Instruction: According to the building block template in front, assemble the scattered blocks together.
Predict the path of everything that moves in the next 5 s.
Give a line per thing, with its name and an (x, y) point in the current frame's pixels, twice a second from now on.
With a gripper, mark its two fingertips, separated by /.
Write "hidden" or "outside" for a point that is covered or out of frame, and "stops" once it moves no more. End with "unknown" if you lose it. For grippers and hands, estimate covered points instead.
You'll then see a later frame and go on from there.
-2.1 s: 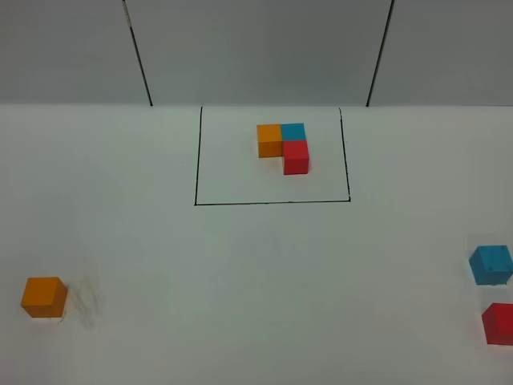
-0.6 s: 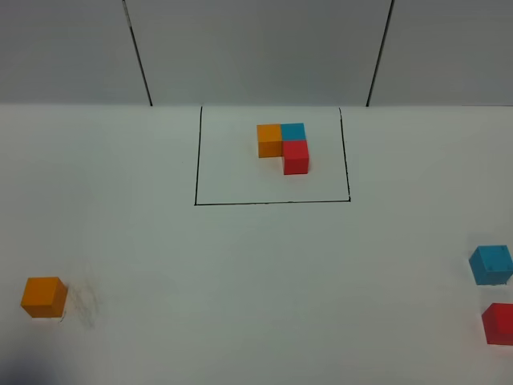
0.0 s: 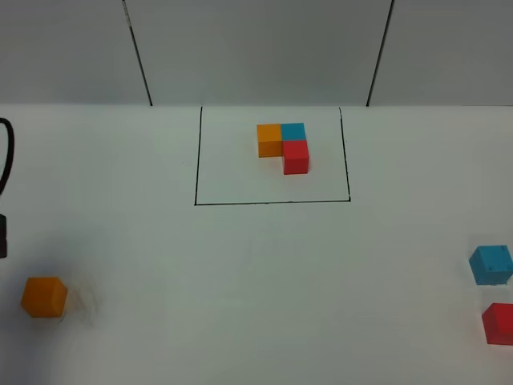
orange cube: (44, 298) (44, 298) (44, 298) (43, 298) (51, 293) (133, 254) (222, 232) (258, 240) (256, 253) stops
left gripper: outside outside outside (65, 292)/(7, 301) (67, 290)/(29, 292) (146, 260)/(122, 245) (223, 253)/(221, 221) (259, 263)/(258, 228) (256, 277)/(256, 240) stops

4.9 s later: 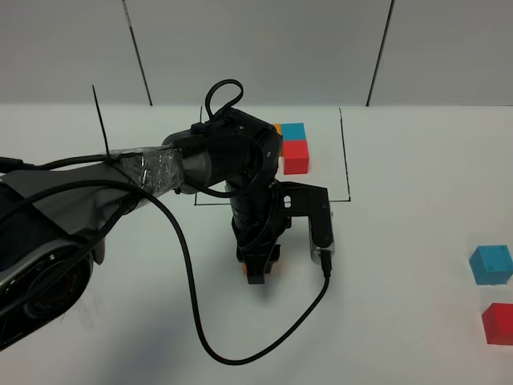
left gripper: (256, 279)/(256, 242) (249, 261)/(253, 223) (145, 142)/(124, 129) (71, 56)/(30, 61) outside outside outside outside outside outside outside

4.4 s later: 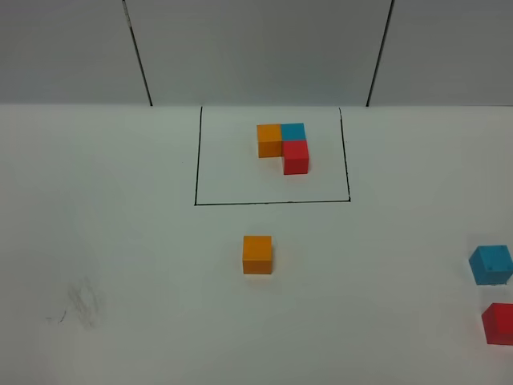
right gripper: outside outside outside outside outside (476, 238)/(511, 238) (471, 250)/(511, 250) (461, 263)/(511, 263) (458, 268)/(511, 267) (474, 269)/(511, 264) (473, 264)/(505, 252)

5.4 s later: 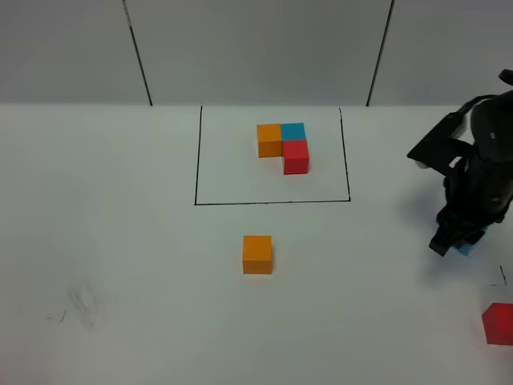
blue cube: (468, 238) (404, 236) (363, 229) (326, 234) (300, 237) (292, 246) (289, 252) (288, 253) (290, 254) stops
right gripper: (443, 250)/(479, 230) (407, 265)/(408, 226) (375, 258)/(365, 219) (342, 262)/(330, 223) (318, 265)/(305, 227) (309, 274)/(297, 235) (304, 280)/(293, 241) (303, 281)/(292, 242) (305, 282)/(294, 242) (308, 278)/(299, 238) (310, 246)/(318, 221)

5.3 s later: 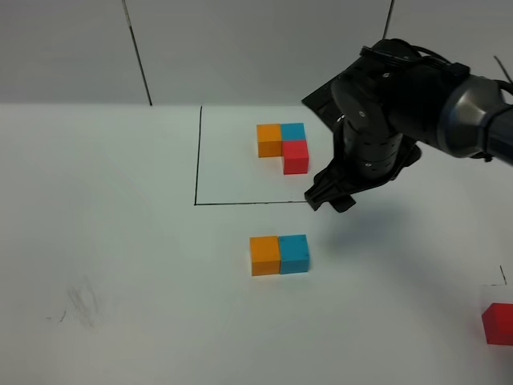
red cube: (503, 324) (503, 324) (503, 324) (503, 324) (503, 324) (503, 324) (502, 323) (499, 320) (497, 317) (441, 304) (379, 305)
right gripper: (314, 205)/(345, 207) (392, 237)/(420, 240) (470, 270)/(495, 274) (490, 290)/(511, 293) (488, 305)/(511, 309) (478, 317)/(511, 322) (474, 322)/(511, 326) (477, 321)/(511, 323) (479, 319)/(511, 320) (422, 306)/(464, 308) (357, 306)/(401, 310)

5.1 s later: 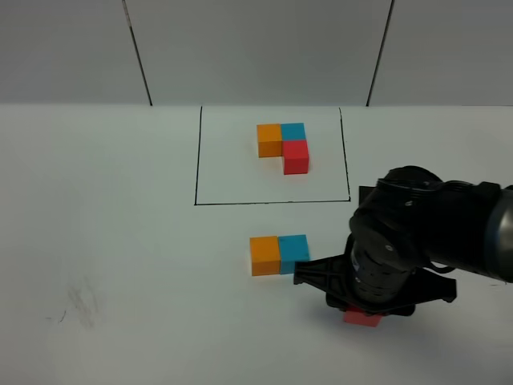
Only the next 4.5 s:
red cube: (364, 306) (342, 303) (320, 300) (298, 297) (296, 291) (294, 285) (295, 280) (296, 276) (299, 278) (300, 278)
right gripper: (341, 306)/(386, 310) (320, 305)/(364, 307) (299, 303)/(342, 304) (278, 301)/(320, 301) (275, 295)/(316, 294) (273, 289)/(314, 288) (275, 285)/(315, 283) (276, 282)/(316, 280) (279, 284)/(320, 282) (280, 285)/(321, 282)

